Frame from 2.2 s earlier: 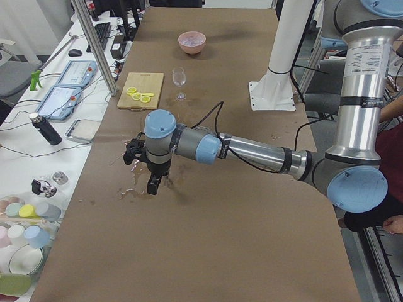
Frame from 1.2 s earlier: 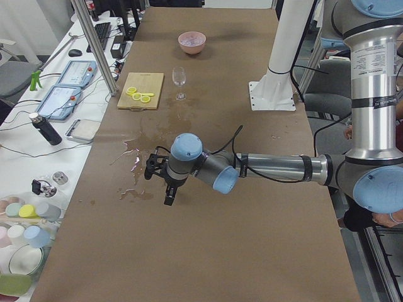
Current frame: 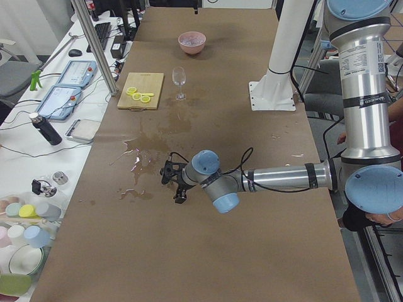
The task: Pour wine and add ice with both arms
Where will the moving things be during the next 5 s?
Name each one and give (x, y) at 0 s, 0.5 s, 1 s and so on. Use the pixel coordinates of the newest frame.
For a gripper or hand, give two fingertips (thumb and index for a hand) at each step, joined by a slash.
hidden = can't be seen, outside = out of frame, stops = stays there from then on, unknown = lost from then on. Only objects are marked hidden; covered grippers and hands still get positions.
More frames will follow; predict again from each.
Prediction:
hand on the left: (342, 138)/(338, 143) outside outside outside (351, 134)/(346, 138) (351, 138)/(346, 140) (350, 138)/(345, 140) (349, 138)/(344, 140) (348, 138)/(344, 140) (348, 137)/(343, 140) outside
hand on the right: (370, 213)/(366, 217) (371, 211)/(367, 216) (372, 208)/(368, 215) (372, 207)/(368, 214) (371, 206)/(367, 212) (371, 205)/(367, 212) (371, 206)/(367, 212) (371, 206)/(367, 212) (370, 205)/(366, 212) (370, 204)/(366, 211) outside
robot's left gripper: (175, 198)/(178, 179) (173, 191)/(177, 173) (170, 186)/(175, 169) (169, 190)/(174, 173) (169, 191)/(173, 174) (166, 187)/(171, 171) (168, 187)/(172, 171) (172, 190)/(176, 174) stops
robot's right gripper: (197, 16)/(197, 10) (195, 25)/(196, 19) (187, 33)/(188, 27) (185, 42)/(186, 35) (185, 43)/(186, 37) (186, 44)/(186, 38) (186, 45)/(187, 39) (187, 46)/(188, 41) stops

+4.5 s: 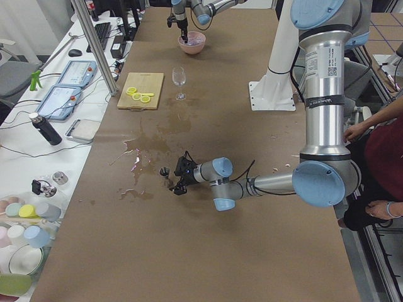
hand on the right: (370, 204)/(366, 211) outside outside outside outside outside (372, 136)/(364, 140) outside outside outside outside
robot's left gripper: (170, 189)/(175, 174) (169, 190)/(173, 174) (167, 188)/(171, 173) (165, 184)/(169, 170) (165, 184)/(170, 170) (165, 183)/(169, 170) (163, 181)/(168, 168) (162, 182)/(167, 169) (161, 183)/(165, 171) (160, 185)/(164, 174) (160, 184)/(163, 174)

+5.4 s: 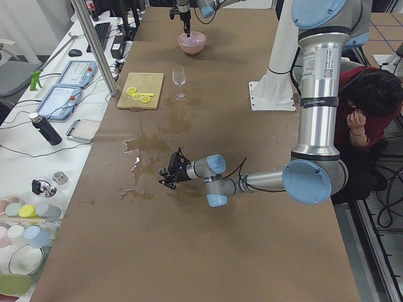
steel jigger: (166, 178) (164, 177) (162, 176) (162, 174) (158, 167) (147, 150) (139, 130) (137, 113) (140, 101) (145, 93) (150, 85)
hand on the right: (360, 111)/(355, 112) (365, 98)/(360, 97) (369, 88)/(364, 87) (347, 127)/(343, 131) (330, 147)/(328, 153) (323, 142)/(322, 147) stops
robot's left gripper: (160, 183)/(162, 175) (160, 181)/(161, 177) (160, 180)/(161, 177) (159, 179)/(161, 175) (156, 172)/(157, 169) (144, 154)/(145, 151) (135, 133)/(137, 129) (133, 115)/(135, 112) (140, 102)/(141, 98) (145, 92)/(147, 89) (147, 88)/(149, 86)

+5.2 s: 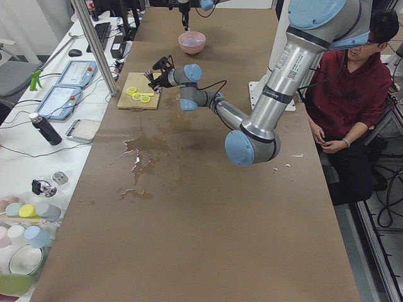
steel jigger: (153, 82) (158, 80) (164, 78) (169, 76) (171, 76) (173, 77) stops
robot's left gripper: (149, 86)/(151, 84) (156, 82)/(158, 81) (160, 78)/(162, 77) (164, 78)/(167, 77) (168, 79)/(170, 80) stops

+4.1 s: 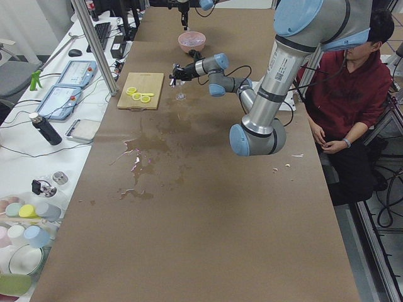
clear ice cube: (187, 30) (187, 30) (187, 30) (186, 30) (186, 30) (185, 30) (184, 30) (182, 29) (181, 29) (180, 29) (177, 29)
robot's left gripper: (169, 78)/(172, 79) (169, 77)/(171, 79) (169, 78)/(171, 79) (169, 76)/(172, 79) (169, 75)/(171, 78) (169, 74)/(171, 77) (169, 74)/(171, 77) (168, 72)/(170, 75) (169, 72)/(170, 75) (169, 68)/(171, 71) (168, 64)/(170, 67)
robot's right gripper: (186, 32)/(186, 31) (186, 33)/(187, 31) (186, 33)/(186, 31) (186, 33)/(186, 31) (185, 33)/(186, 31) (184, 32)/(185, 31) (182, 33)/(183, 31) (181, 33)/(182, 32) (179, 32)/(180, 31) (178, 32)/(179, 30) (176, 30)/(177, 29)

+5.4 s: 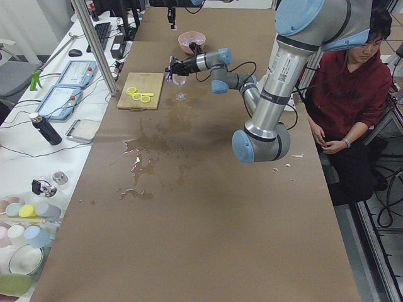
steel jigger: (170, 69) (167, 83) (161, 101) (156, 119) (151, 135) (150, 144) (149, 151) (149, 153) (149, 154) (148, 155) (147, 158)
clear ice cube: (174, 28) (171, 32) (174, 41) (177, 51) (180, 58) (178, 61) (176, 64) (176, 66) (177, 68) (178, 73) (179, 81)
robot's left gripper: (165, 71)/(167, 73) (161, 86)/(163, 87) (156, 107)/(158, 105) (152, 124)/(154, 121) (147, 140)/(148, 137) (146, 151)/(147, 147) (145, 156)/(147, 153) (145, 158)/(147, 154) (145, 158)/(146, 155) (144, 160)/(146, 156) (144, 162)/(146, 157)
robot's right gripper: (173, 31)/(173, 30) (169, 35)/(170, 33) (170, 46)/(170, 43) (174, 54)/(174, 52) (178, 61)/(178, 59) (175, 65)/(175, 62) (174, 67)/(174, 65) (174, 69)/(174, 66) (175, 71)/(175, 68) (176, 71)/(175, 67) (170, 66)/(170, 60)

